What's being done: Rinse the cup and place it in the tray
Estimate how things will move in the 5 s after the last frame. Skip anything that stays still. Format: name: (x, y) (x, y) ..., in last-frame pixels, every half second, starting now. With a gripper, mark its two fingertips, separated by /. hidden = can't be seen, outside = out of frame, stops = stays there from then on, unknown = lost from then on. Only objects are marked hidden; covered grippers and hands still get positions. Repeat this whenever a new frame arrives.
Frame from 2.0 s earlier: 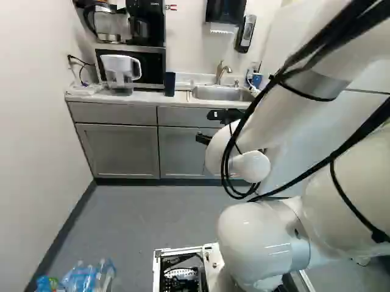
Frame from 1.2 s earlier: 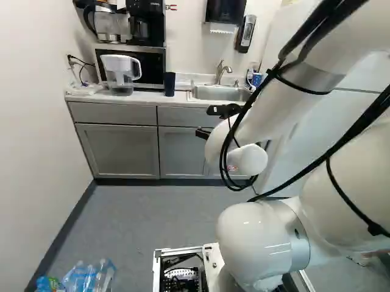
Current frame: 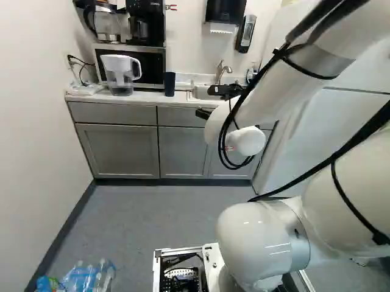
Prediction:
robot gripper: (198, 110)/(229, 112) (198, 102)/(229, 104) (197, 94)/(228, 96) (197, 87)/(228, 89) (197, 81)/(228, 83) (197, 76)/(228, 78) (198, 72)/(228, 73) (198, 67)/(228, 69) (198, 63)/(229, 65) (198, 59)/(229, 61) (198, 58)/(229, 60)

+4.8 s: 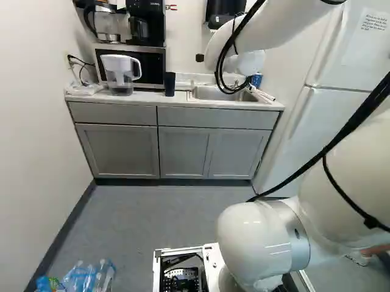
dark blue cup: (169, 84) (169, 84) (169, 84) (166, 84) (160, 85) (153, 86) (152, 87) (155, 87) (154, 88) (146, 89) (143, 90)

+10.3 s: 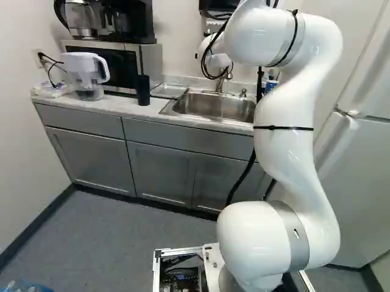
robot gripper: (197, 57)/(220, 58) (196, 57)/(220, 58) (197, 57)/(223, 59) (202, 65)/(229, 68) (207, 73)/(235, 76) (206, 88)/(235, 91) (203, 91)/(232, 94) (194, 91)/(223, 93) (185, 91)/(213, 93) (176, 91)/(203, 93) (166, 91)/(194, 92)

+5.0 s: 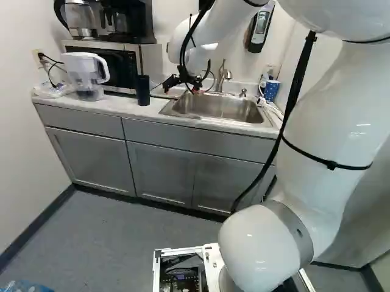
robot gripper: (166, 91)/(194, 92) (155, 91)/(183, 92) (148, 94)/(176, 94) (142, 94)/(169, 94) (136, 93)/(163, 93) (132, 90)/(158, 91) (130, 88)/(155, 89) (130, 89)/(154, 90) (131, 90)/(153, 91) (133, 90)/(152, 92) (138, 89)/(153, 90)

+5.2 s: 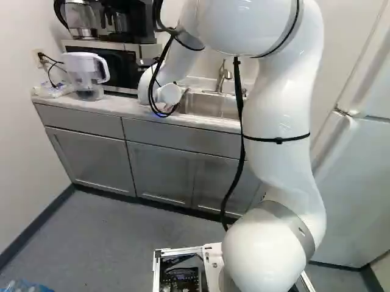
robot gripper: (140, 89)/(154, 90) (149, 83)/(162, 84) (158, 78)/(171, 79) (167, 77)/(180, 78) (175, 77)/(189, 79) (184, 81)/(197, 82) (191, 87)/(205, 88) (198, 93)/(212, 94) (205, 98)/(218, 99) (209, 100)/(223, 101) (213, 101)/(227, 102)

